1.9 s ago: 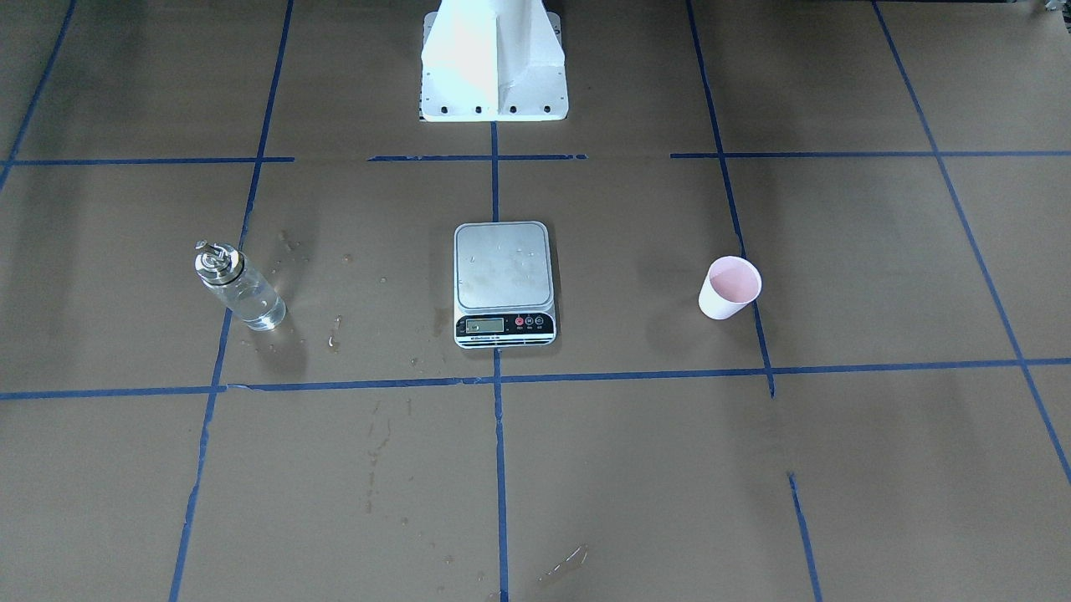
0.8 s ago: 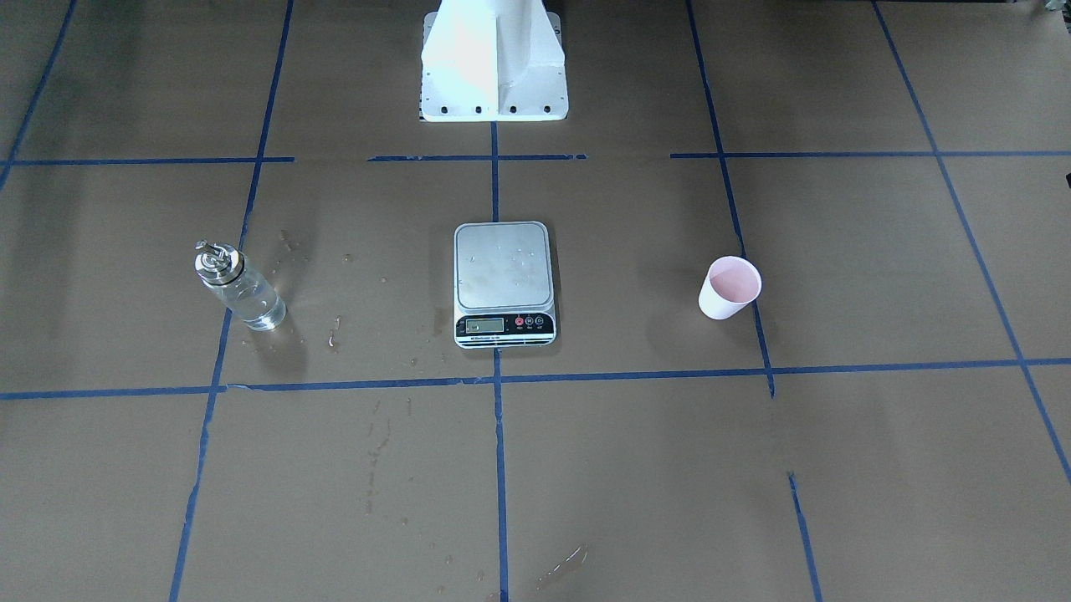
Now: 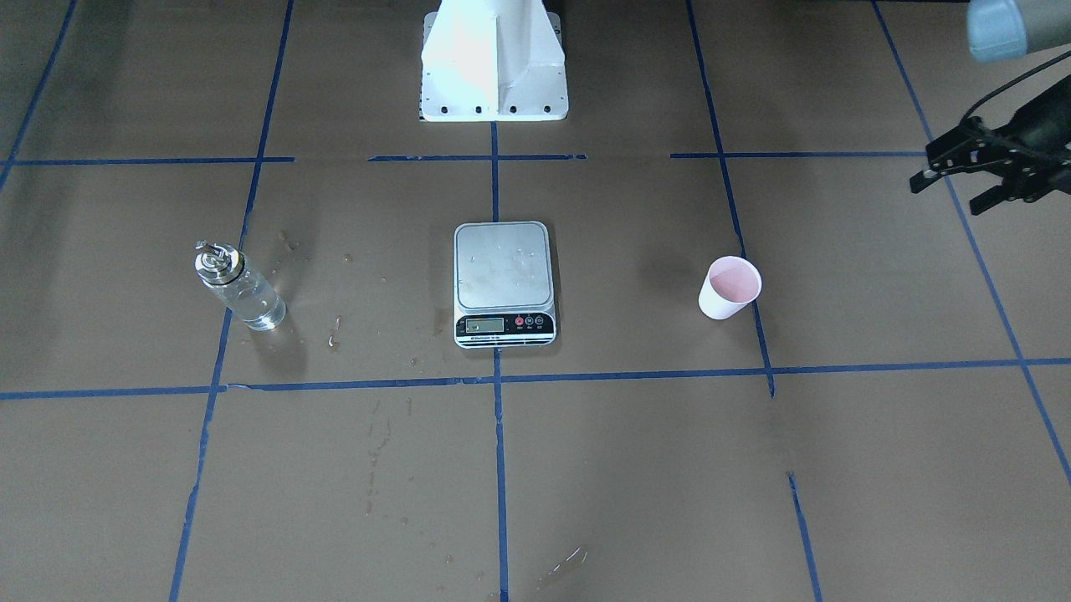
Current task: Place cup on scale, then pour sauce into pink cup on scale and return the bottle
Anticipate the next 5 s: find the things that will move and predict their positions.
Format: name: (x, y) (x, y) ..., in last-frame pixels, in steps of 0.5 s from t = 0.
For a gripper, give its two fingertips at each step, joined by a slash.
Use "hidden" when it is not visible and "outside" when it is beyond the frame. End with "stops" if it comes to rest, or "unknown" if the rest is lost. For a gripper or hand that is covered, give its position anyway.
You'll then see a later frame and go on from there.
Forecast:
pink cup: (730, 288) (730, 288) (730, 288) (730, 288) (728, 285) (658, 272) (550, 262) (525, 255) (506, 249) stops
robot's left gripper: (910, 216)/(856, 198) (804, 245)/(748, 235) (785, 265)/(732, 259) (780, 280)/(734, 275) (758, 282)/(747, 281) (693, 261)/(691, 261) (577, 253)/(575, 253) (538, 245)/(537, 245) (530, 241)/(528, 241) (530, 244)/(523, 244) (537, 226)/(502, 223)

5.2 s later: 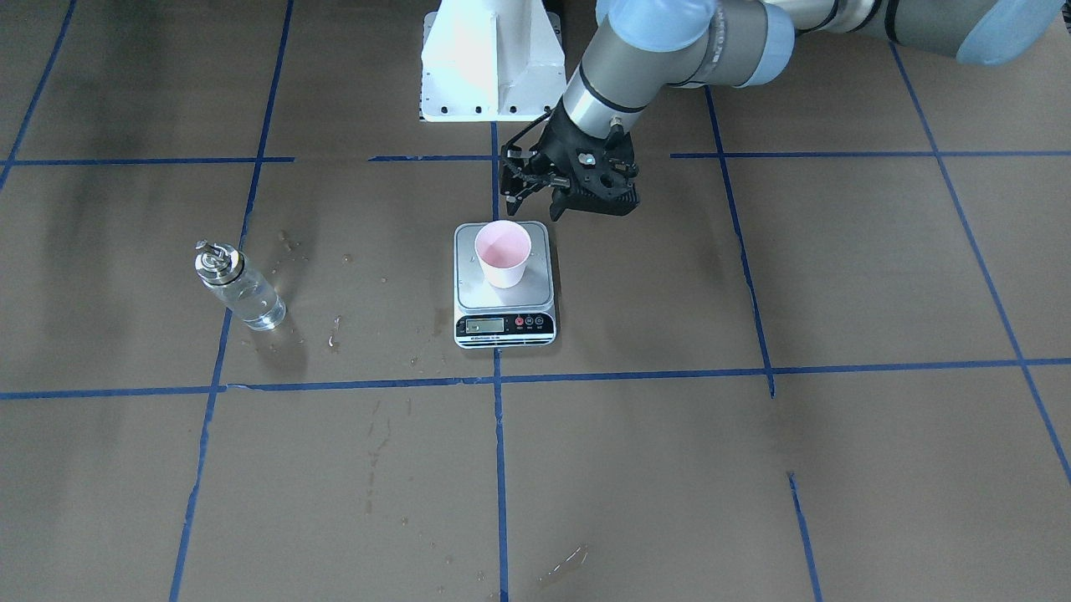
robot's left gripper: (548, 215)/(509, 210) (610, 218)/(572, 211) (644, 232)/(607, 226) (666, 241)/(628, 235) (755, 261)/(714, 252) (797, 266)/(753, 256) stops
robot's right gripper: outside (132, 228)/(75, 249) (222, 192)/(165, 214) (273, 196)/(210, 207) (280, 221)/(219, 227) (295, 238)/(234, 242) (296, 270)/(235, 272) (287, 291)/(223, 291) (279, 293)/(215, 293) (269, 301)/(205, 301) (258, 315)/(194, 313)

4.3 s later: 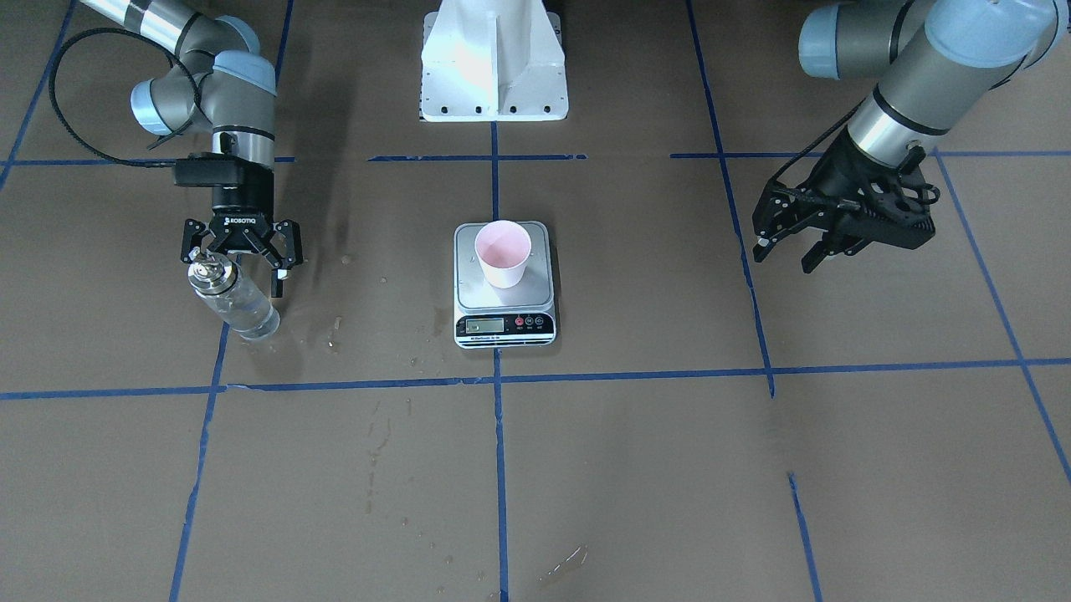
clear bottle with metal spout: (234, 298) (234, 298) (233, 299) (236, 293) (254, 279) (292, 260) (329, 242) (345, 240) (360, 238) (373, 237) (375, 235)
robot's left gripper: (802, 267)/(757, 257) (802, 267)/(757, 257) (802, 266)/(757, 256) (803, 264)/(758, 253) (803, 255)/(758, 245) (804, 250)/(759, 240) (806, 249)/(760, 239) stops
robot's right gripper: (274, 297)/(211, 297) (261, 310)/(196, 308) (263, 320)/(198, 318) (259, 325)/(212, 324) (270, 306)/(218, 308) (276, 294)/(223, 292) (344, 275)/(296, 268) (363, 266)/(326, 255) (376, 266)/(351, 247) (378, 269)/(361, 244) (378, 267)/(366, 237)

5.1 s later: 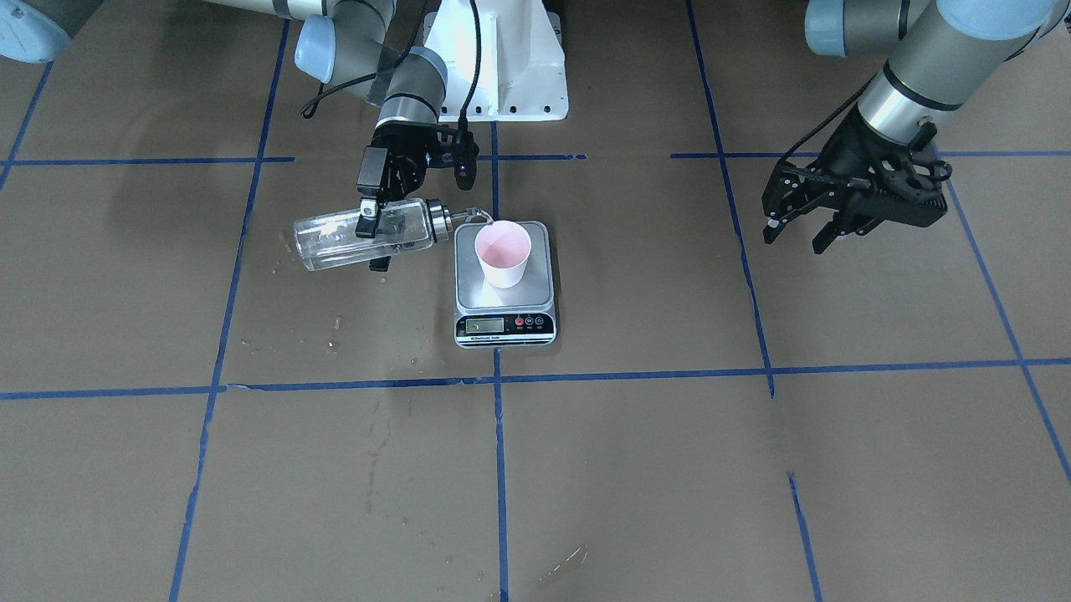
clear bottle with metal spout: (375, 234) (371, 234) (368, 234) (370, 232) (371, 228) (366, 221) (355, 213) (314, 224) (271, 236) (237, 248) (221, 258)
robot's right gripper: (377, 266)/(366, 236) (370, 267)/(362, 235) (368, 267)/(361, 235) (370, 266)/(364, 233) (379, 259)/(357, 228) (395, 249)/(352, 230) (380, 239)/(329, 236) (316, 246)/(269, 249) (277, 264)/(231, 267) (253, 274)/(207, 277) (243, 285)/(197, 288)

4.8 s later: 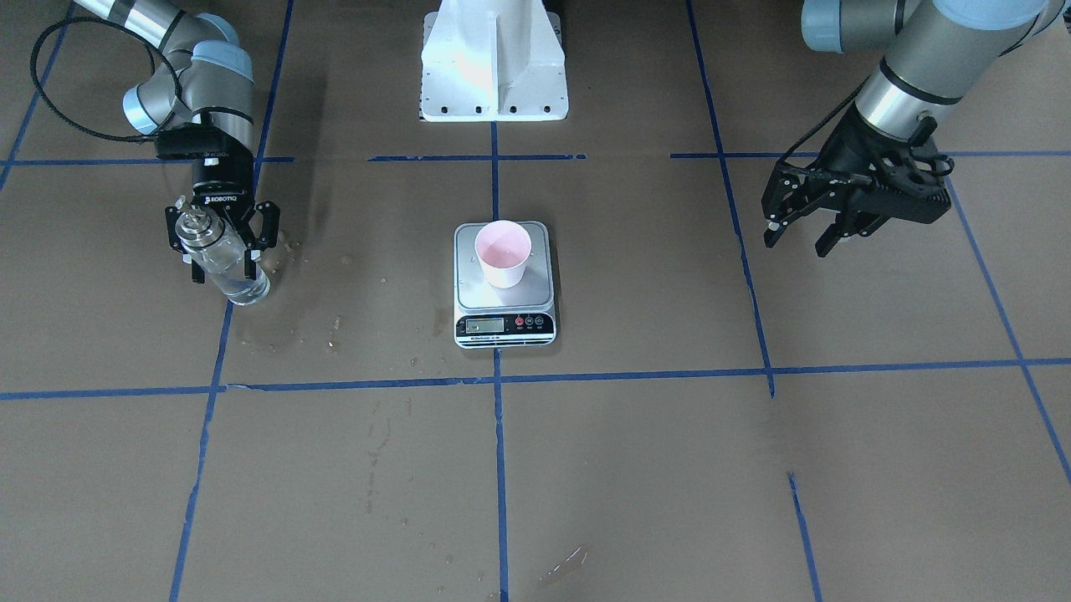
clear bottle with metal spout: (223, 256) (219, 262) (216, 269) (213, 276) (220, 273) (227, 270) (233, 268) stops
robot's right gripper: (246, 280)/(201, 283) (233, 298)/(187, 299) (232, 301)/(186, 302) (239, 299)/(194, 301) (249, 293)/(203, 294) (251, 292)/(206, 292) (263, 285)/(199, 285) (274, 272)/(212, 274) (276, 250)/(215, 253) (275, 224)/(215, 229) (197, 212)/(136, 218)

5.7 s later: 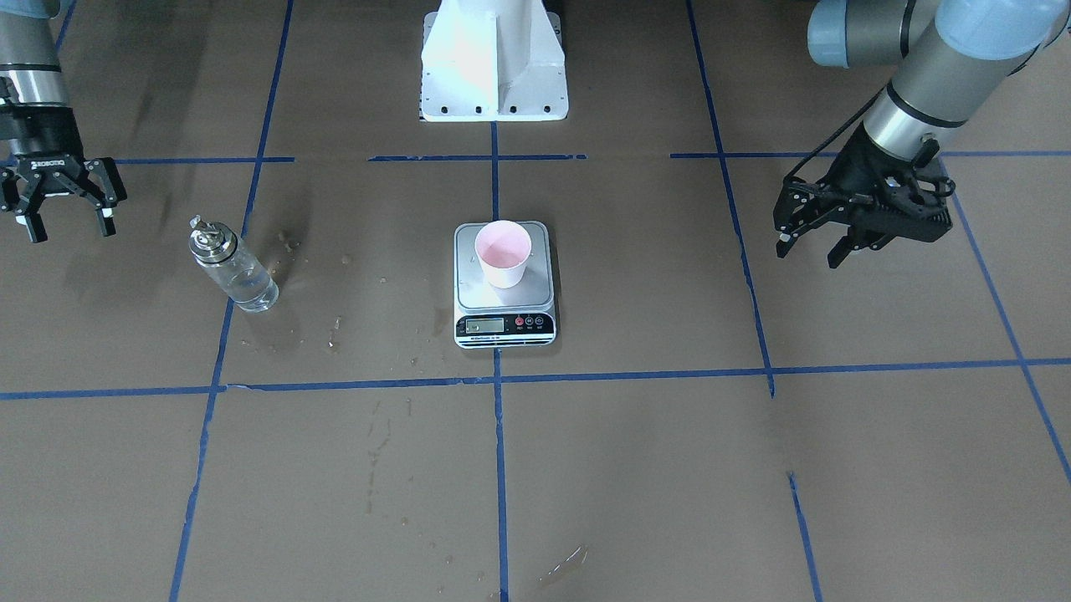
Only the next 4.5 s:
robot's left gripper: (828, 262)/(781, 252) (968, 289)/(918, 275) outside outside outside outside outside stops
robot's right gripper: (110, 235)/(45, 240) (10, 272)/outside outside outside outside outside outside outside outside outside

